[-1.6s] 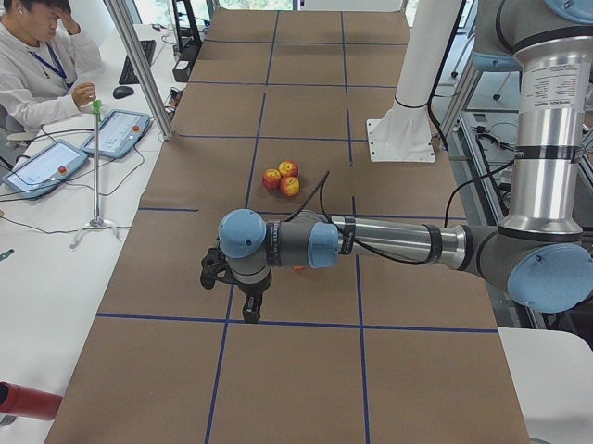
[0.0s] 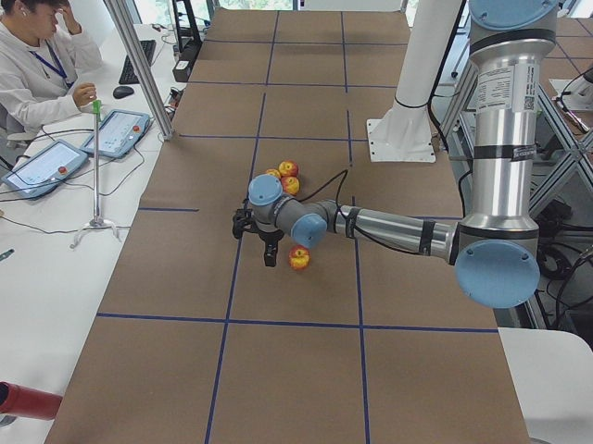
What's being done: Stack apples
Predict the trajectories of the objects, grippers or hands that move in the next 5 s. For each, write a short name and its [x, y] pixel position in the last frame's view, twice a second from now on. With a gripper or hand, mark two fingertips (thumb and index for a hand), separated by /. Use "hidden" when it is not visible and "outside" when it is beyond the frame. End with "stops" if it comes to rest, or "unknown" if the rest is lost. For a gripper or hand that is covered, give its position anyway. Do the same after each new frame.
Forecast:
red-yellow apple: [298, 258] [298, 258] [298, 258] [298, 258] [298, 258] [297, 250] [289, 211] [284, 185] [283, 173] [282, 166] [280, 166]
hand on the left: [92, 87]/[95, 90] [71, 66]/[75, 66] [51, 45]/[54, 42] [31, 24]/[34, 17] [22, 26]/[28, 19] [19, 30]/[26, 23] [32, 29]/[35, 22] [46, 30]/[49, 26] [62, 33]/[66, 33] stops
robot's left gripper: [273, 263]/[277, 239] [287, 258]/[290, 236] [293, 264]/[296, 241] [298, 267]/[300, 245] [299, 269]/[301, 249] [299, 267]/[300, 250] [294, 232]/[295, 215] [284, 179]/[283, 163] [287, 174]/[285, 159] [283, 176]/[282, 162] [282, 176]/[281, 161]

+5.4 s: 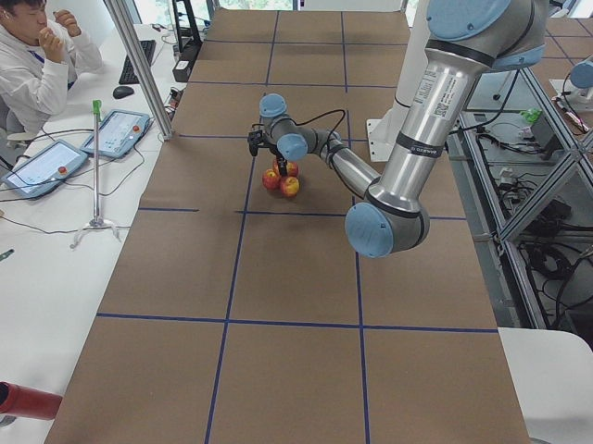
hand on the left: [44, 31]/[48, 30] [44, 34]/[50, 32] [39, 31]/[44, 27] [35, 29]/[38, 23] stops
robot's left gripper: [284, 175]/[283, 161] [286, 176]/[285, 161] [286, 177]/[285, 162] [287, 178]/[286, 159] [278, 170]/[277, 150] [260, 170]/[262, 150] [247, 233]/[256, 210] [222, 331]/[231, 295] [239, 320]/[248, 286] [247, 314]/[256, 282] [246, 313]/[255, 280]

